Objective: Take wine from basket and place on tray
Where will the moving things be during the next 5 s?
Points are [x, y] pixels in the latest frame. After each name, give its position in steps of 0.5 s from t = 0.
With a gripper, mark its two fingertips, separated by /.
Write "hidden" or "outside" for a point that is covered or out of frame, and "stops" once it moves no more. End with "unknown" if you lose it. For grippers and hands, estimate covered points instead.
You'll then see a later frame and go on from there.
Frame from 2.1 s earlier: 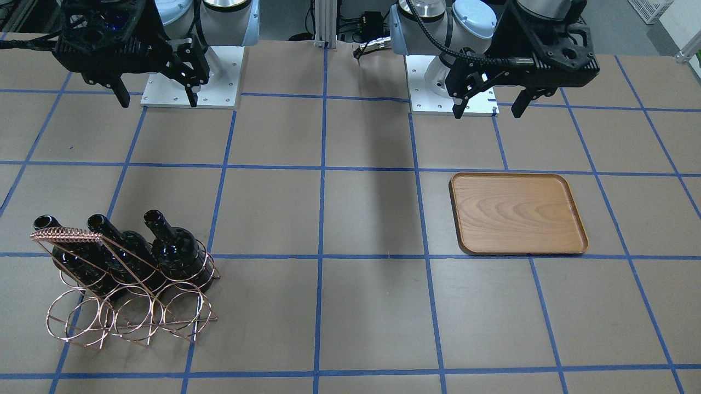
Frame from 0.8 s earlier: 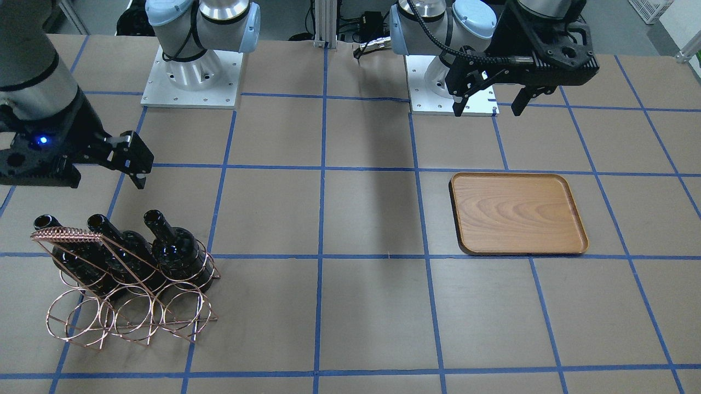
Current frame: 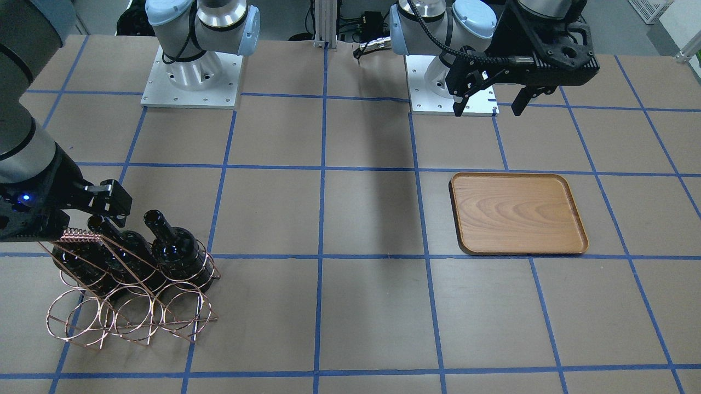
dark wine bottle: [131, 258] [131, 258] [131, 258] [131, 258] [131, 256] [130, 236] [132, 160] [206, 152] [294, 165] [314, 187] [330, 202]
robot's right gripper: [122, 222]/[68, 223] [124, 228]/[80, 229] [128, 228]/[90, 229] [129, 230]/[98, 231] [123, 229]/[104, 230] [108, 209]/[86, 210] [103, 115]/[80, 115] [219, 85]/[197, 84] [314, 140]/[296, 138] [335, 165]/[318, 163] [337, 173]/[320, 171]

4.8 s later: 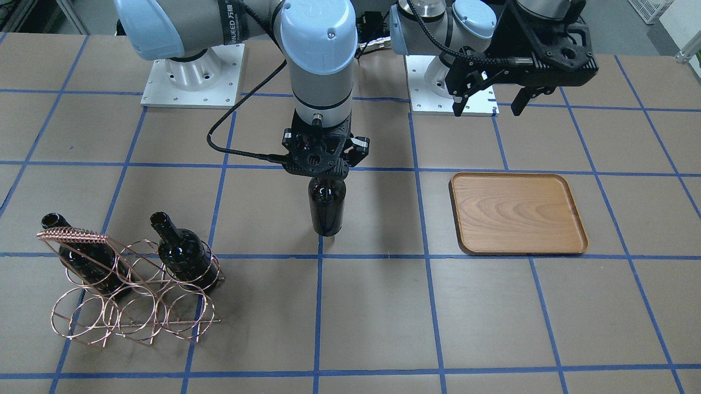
dark wine bottle: [326, 201] [335, 203] [338, 204] [338, 204] [338, 204] [338, 204] [338, 204] [338, 204] [339, 204] [341, 203] [390, 196]
robot's left gripper: [515, 105]/[459, 109] [515, 105]/[459, 108] [515, 105]/[459, 108] [515, 105]/[459, 109] [514, 105]/[459, 109] [509, 112]/[454, 116] [449, 137]/[398, 145] [379, 155]/[331, 160] [366, 162]/[328, 164] [355, 161]/[338, 161] [392, 153]/[375, 153]
robot's right gripper: [336, 171]/[319, 168] [343, 174]/[327, 172] [349, 173]/[332, 171] [348, 174]/[331, 172] [353, 170]/[305, 169] [235, 151]/[174, 155] [169, 127]/[105, 132] [170, 122]/[106, 127] [164, 118]/[99, 122] stops

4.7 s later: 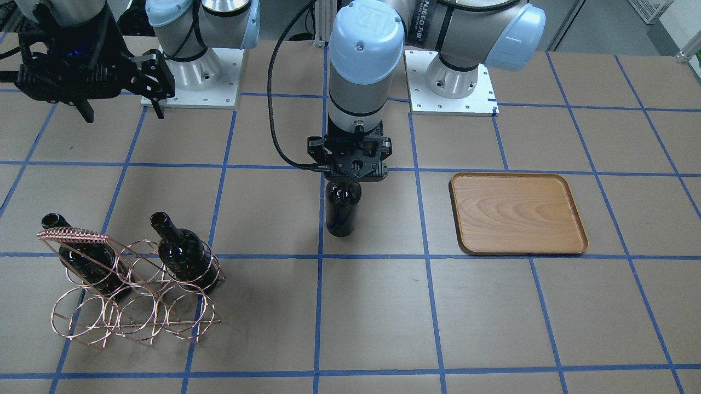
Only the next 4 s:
dark wine bottle: [342, 202] [414, 193] [487, 184] [530, 183] [535, 191] stops
robot's left gripper: [360, 161]/[343, 161] [420, 143]/[402, 143] [541, 131]/[523, 132] [582, 130]/[565, 131] [586, 139]/[570, 139] [592, 139]/[563, 138] [622, 119]/[570, 121] [569, 129]/[513, 139] [510, 143]/[455, 154]

